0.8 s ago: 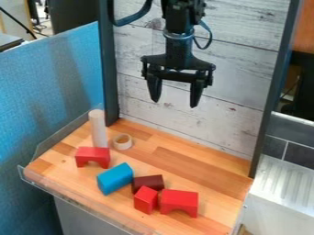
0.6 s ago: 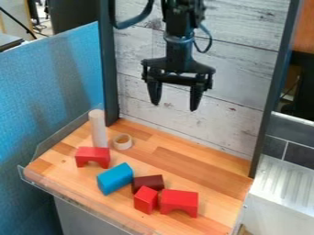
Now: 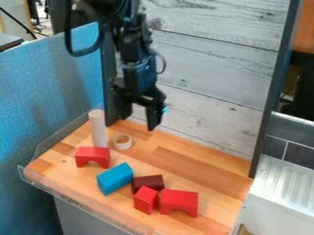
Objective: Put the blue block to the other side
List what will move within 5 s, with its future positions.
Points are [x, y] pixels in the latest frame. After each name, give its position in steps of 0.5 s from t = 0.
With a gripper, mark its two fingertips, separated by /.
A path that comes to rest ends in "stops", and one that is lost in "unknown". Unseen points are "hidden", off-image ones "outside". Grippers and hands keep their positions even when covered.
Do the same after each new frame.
blue rectangular block: [115, 179] [115, 179] [115, 179] [115, 179] [115, 179] [115, 178] [124, 172] [140, 155] [151, 151] [159, 152] [168, 153]
black robot gripper: [124, 119]/[151, 131] [109, 136]/[130, 152] [99, 150]/[115, 169] [97, 159]/[112, 177] [100, 166]/[112, 183] [103, 175]/[112, 189] [112, 171]/[120, 183] [128, 153]/[139, 163] [138, 149]/[153, 159] [145, 151]/[164, 159] [152, 152]/[176, 160]

